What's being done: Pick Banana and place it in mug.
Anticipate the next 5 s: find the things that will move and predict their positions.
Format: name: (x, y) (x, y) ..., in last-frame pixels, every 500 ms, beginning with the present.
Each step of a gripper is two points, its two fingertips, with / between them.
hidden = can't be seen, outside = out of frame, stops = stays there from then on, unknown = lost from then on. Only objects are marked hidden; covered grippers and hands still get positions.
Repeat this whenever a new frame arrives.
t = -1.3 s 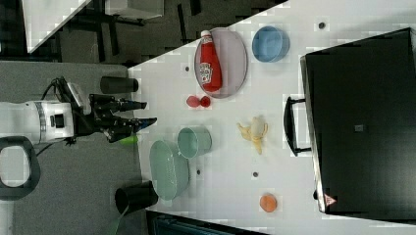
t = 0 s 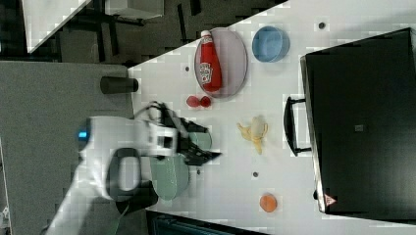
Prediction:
peeled yellow banana: (255, 132) (255, 132) (254, 133) (250, 137) (246, 141) (234, 143) (188, 140) (166, 148) (170, 152) (179, 150) (189, 146)
black robot gripper: (208, 130)/(222, 153) (226, 126)/(240, 149) (240, 127)/(253, 146) (238, 132)/(249, 148) (237, 138)/(245, 150) (227, 142)/(233, 151) (181, 139)/(188, 148) (159, 148)/(166, 156) (163, 151)/(169, 159) (173, 149)/(178, 157) (179, 141)/(187, 153)

